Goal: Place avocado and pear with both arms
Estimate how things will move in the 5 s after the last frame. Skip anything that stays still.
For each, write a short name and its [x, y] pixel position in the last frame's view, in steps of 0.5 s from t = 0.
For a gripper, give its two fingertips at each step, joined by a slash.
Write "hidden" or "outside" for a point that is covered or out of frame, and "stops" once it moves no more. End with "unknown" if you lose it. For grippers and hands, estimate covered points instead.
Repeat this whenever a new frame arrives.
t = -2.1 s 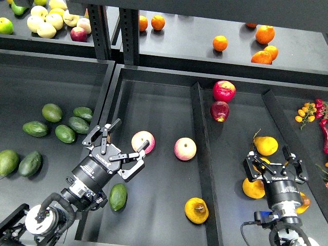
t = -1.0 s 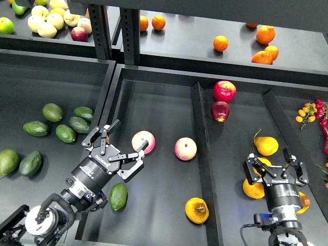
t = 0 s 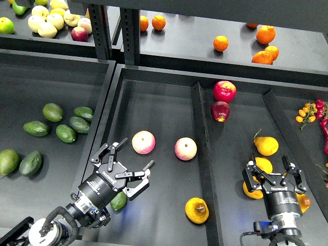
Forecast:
green avocado: [118, 197] [118, 197] [118, 197] [118, 197] [118, 197] [118, 197] [118, 197] [118, 197] [119, 197] [121, 199] [129, 190]
robot's left gripper: [133, 146]/[156, 167] [145, 152]/[164, 178] [163, 144]/[164, 178] [164, 154]/[140, 172] [143, 182]/[115, 181] [128, 167]/[102, 166] [121, 172]/[94, 172] [130, 186]/[104, 186] [129, 189]/[105, 190] [125, 197]/[114, 198] [130, 190]/[126, 191]
robot's right gripper: [281, 161]/[251, 159] [278, 166]/[249, 164] [276, 157]/[247, 156] [279, 121]/[250, 120] [281, 113]/[251, 112] [280, 113]/[251, 112] [279, 114]/[250, 113] [279, 115]/[250, 114] [279, 115]/[250, 115] [280, 116]/[250, 115] [279, 121]/[250, 120]

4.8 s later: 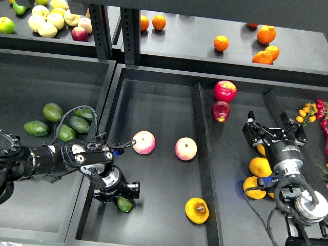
green avocado: [124, 202] [134, 177] [79, 144] [57, 142] [59, 155] [61, 158] [58, 158] stops
robot's left gripper: [123, 199]/[119, 199] [130, 154]/[125, 155] [60, 124]/[55, 127] [56, 147]/[50, 151] [61, 153]/[50, 162] [64, 153]/[49, 164] [63, 134]/[42, 152] [82, 77]/[83, 104] [83, 65]/[103, 85] [90, 89]/[113, 103] [98, 119]/[121, 133]
robot's right gripper: [279, 119]/[250, 118] [278, 120]/[249, 120] [278, 118]/[248, 118] [287, 98]/[257, 96] [287, 100]/[257, 98] [286, 101]/[256, 99] [283, 103]/[254, 101] [282, 105]/[252, 104] [278, 114]/[250, 113] [259, 118]/[230, 122] [254, 113]/[226, 122]

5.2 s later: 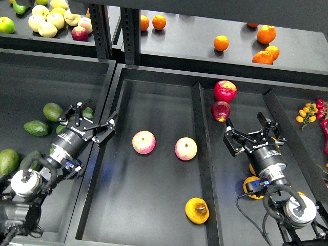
yellow pear: [197, 211] [197, 211] [197, 211] [197, 211] [197, 211] [196, 211] [195, 212] [198, 202] [236, 167] [252, 206] [267, 213]
robot's left gripper: [98, 125]/[122, 139] [98, 132]/[121, 148] [99, 132]/[122, 149] [100, 132]/[123, 149] [99, 133]/[122, 150] [99, 134]/[122, 151] [99, 136]/[122, 153] [99, 137]/[122, 153] stops
robot's right gripper: [245, 114]/[222, 132] [233, 128]/[224, 158] [218, 181]/[222, 211] [215, 189]/[218, 217] [209, 196]/[211, 221] [201, 200]/[203, 220] [198, 211]/[198, 220] [198, 201]/[198, 208] [228, 160]/[226, 167] [254, 202]/[253, 210] [270, 210]/[267, 220]

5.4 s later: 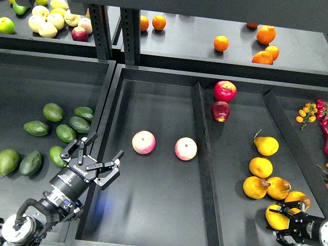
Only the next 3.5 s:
robot's left gripper: [101, 139]/[124, 156] [103, 141]/[126, 158] [102, 143]/[125, 160] [106, 151]/[128, 168] [108, 155]/[129, 171] [109, 131]/[132, 148] [107, 118]/[132, 134] [103, 126]/[129, 141]
robot's right gripper: [278, 209]/[273, 229] [284, 188]/[275, 214] [268, 123]/[244, 137] [242, 119]/[218, 129] [246, 143]/[221, 153] [247, 152]/[220, 163] [261, 136]/[232, 142] [260, 146]/[232, 152]

